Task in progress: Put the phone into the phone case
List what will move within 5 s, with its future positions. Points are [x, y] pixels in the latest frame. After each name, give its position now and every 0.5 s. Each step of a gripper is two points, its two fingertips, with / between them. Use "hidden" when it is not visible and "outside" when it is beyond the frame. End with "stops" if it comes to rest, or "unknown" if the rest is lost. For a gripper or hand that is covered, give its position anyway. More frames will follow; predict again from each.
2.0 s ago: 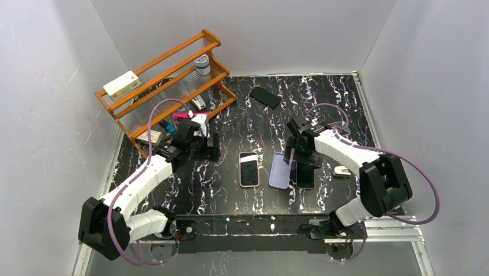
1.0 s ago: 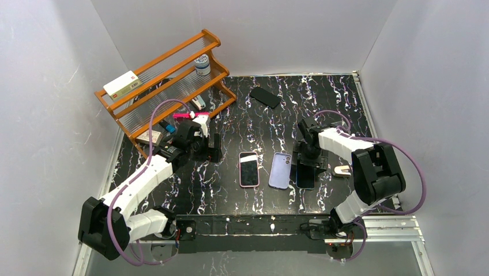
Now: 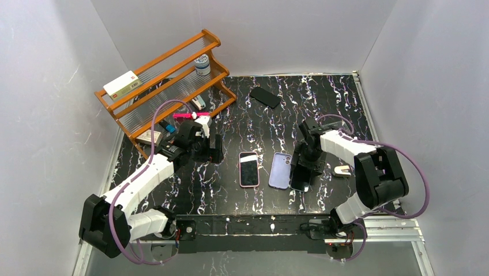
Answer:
dark phone with teal edge: [301, 173] [297, 171] [287, 168] [283, 168] [281, 169] [280, 170] [279, 169] [279, 169] [277, 168] [281, 169] [282, 169]
robot's left gripper: [201, 154]/[223, 157] [202, 155]/[224, 157] [203, 154]/[224, 157] [203, 154]/[224, 157] [203, 154]/[224, 157] [205, 156]/[226, 160] [226, 157]/[245, 160] [254, 166]/[269, 167] [267, 170]/[278, 170] [273, 171]/[274, 171] [270, 173]/[272, 173]
robot's right gripper: [294, 171]/[310, 176] [289, 166]/[304, 174] [279, 162]/[294, 171] [275, 162]/[289, 171] [274, 165]/[289, 171] [270, 166]/[289, 172] [277, 159]/[292, 165] [288, 166]/[291, 167] [286, 166]/[287, 166] [287, 162]/[293, 166] [288, 163]/[297, 168]

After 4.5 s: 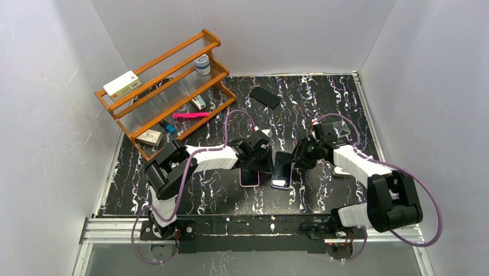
lavender phone case: [282, 171] [282, 171] [281, 171] [279, 170] [278, 169] [278, 168] [278, 161] [277, 146] [266, 144] [261, 143] [258, 149]
dark phone with teal edge: [282, 169] [282, 169] [281, 169] [279, 169] [278, 168] [278, 168] [278, 160] [277, 146] [266, 144] [261, 143] [258, 149]
robot's left gripper: [273, 171]/[275, 171] [270, 173]/[272, 173] [267, 173]/[276, 173] [271, 176]/[274, 176] [270, 176]/[274, 176] [270, 177]/[275, 176] [266, 172]/[279, 171] [244, 126]/[259, 118] [255, 129]/[259, 117] [257, 123]/[256, 119] [255, 125]/[254, 123]
robot's right gripper: [287, 161]/[294, 165] [288, 163]/[297, 169] [282, 165]/[293, 172] [280, 161]/[288, 170] [279, 158]/[285, 167] [278, 163]/[282, 170] [280, 167]/[280, 168] [279, 150]/[280, 151] [270, 147]/[270, 147] [264, 147]/[264, 147] [263, 144]/[260, 146]

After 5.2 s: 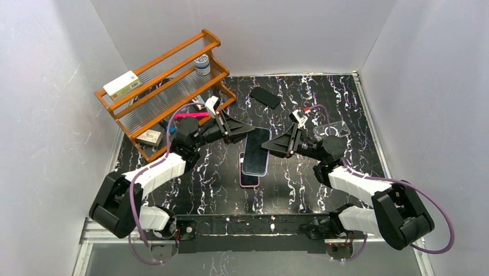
lavender phone case: [257, 152] [257, 151] [257, 149] [256, 148] [255, 149] [257, 146] [258, 147] [255, 149] [256, 141] [254, 149] [256, 152]
dark phone with teal edge: [257, 152] [257, 151] [257, 149] [256, 148] [255, 149] [257, 146] [258, 147] [255, 149] [256, 141] [254, 149] [256, 152]
robot's left gripper: [254, 130]/[254, 127] [249, 133]/[252, 126] [251, 131]/[253, 122] [252, 131]/[253, 129] [251, 131]/[255, 126] [252, 131]/[254, 124] [253, 130]/[253, 129] [249, 133]/[253, 130] [249, 146]/[253, 141] [249, 150]/[249, 150] [250, 153]/[251, 154]
robot's right gripper: [261, 144]/[260, 146] [260, 144]/[259, 144] [260, 142]/[259, 143] [261, 140]/[258, 142] [258, 141]/[258, 141] [261, 136]/[260, 136] [262, 134]/[258, 135] [258, 136]/[257, 137] [260, 128]/[259, 129] [264, 137]/[262, 138] [266, 141]/[264, 142]

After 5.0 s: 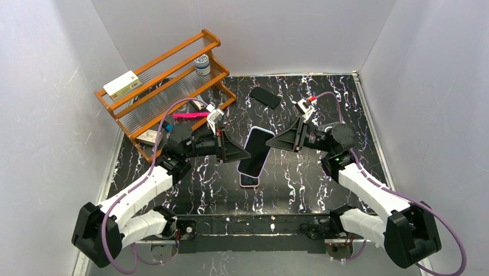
lavender phone case: [256, 152] [258, 152] [259, 157] [259, 160] [256, 158] [255, 145] [254, 149] [244, 156] [229, 164] [225, 172] [224, 172]
dark phone with teal edge: [256, 152] [258, 152] [259, 157] [259, 160] [256, 158] [255, 145] [254, 149] [244, 156] [229, 164] [225, 172] [224, 172]
robot's left gripper: [250, 153]/[251, 154] [252, 152]/[254, 154] [256, 141]/[258, 142] [256, 139]/[256, 140] [252, 141]/[253, 141] [247, 130]/[248, 129] [246, 132]/[248, 131] [242, 141]/[243, 140] [223, 153]/[225, 153] [213, 161]/[220, 159] [204, 152]/[223, 151]
robot's right gripper: [266, 142]/[264, 142] [266, 142]/[266, 142] [267, 149]/[267, 148] [267, 149]/[267, 149] [265, 150]/[265, 149] [266, 153]/[266, 153] [265, 152]/[266, 153] [265, 150]/[269, 151] [267, 154]/[273, 154] [267, 145]/[277, 149] [269, 140]/[285, 147]

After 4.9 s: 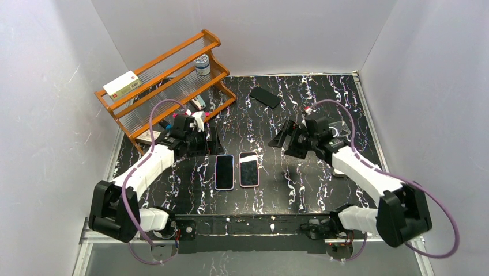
black phone: [265, 97] [265, 97] [265, 97] [264, 96] [262, 95] [267, 110] [272, 129] stops
robot's right gripper: [269, 144]/[284, 152] [275, 120]/[293, 120] [267, 107]/[282, 104] [265, 102]/[279, 96] [262, 101]/[274, 94] [267, 113]/[279, 110] [268, 132]/[285, 133] [303, 127]/[310, 134] [328, 136]/[331, 141] [342, 128]/[349, 134] [344, 123]/[355, 127]

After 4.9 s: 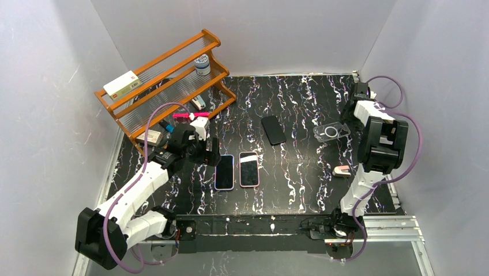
clear phone case with white ring: [332, 131] [332, 131] [331, 129] [324, 131] [315, 142] [301, 155] [284, 167] [278, 172] stops
robot's right gripper: [344, 124]/[356, 129] [341, 120]/[350, 122] [344, 122]/[347, 123] [342, 133]/[343, 134] [335, 150]/[335, 150] [311, 169]/[311, 169] [298, 181]/[298, 181] [286, 179]/[293, 186] [273, 143]/[292, 151] [264, 129]/[284, 127] [269, 130]/[287, 127]

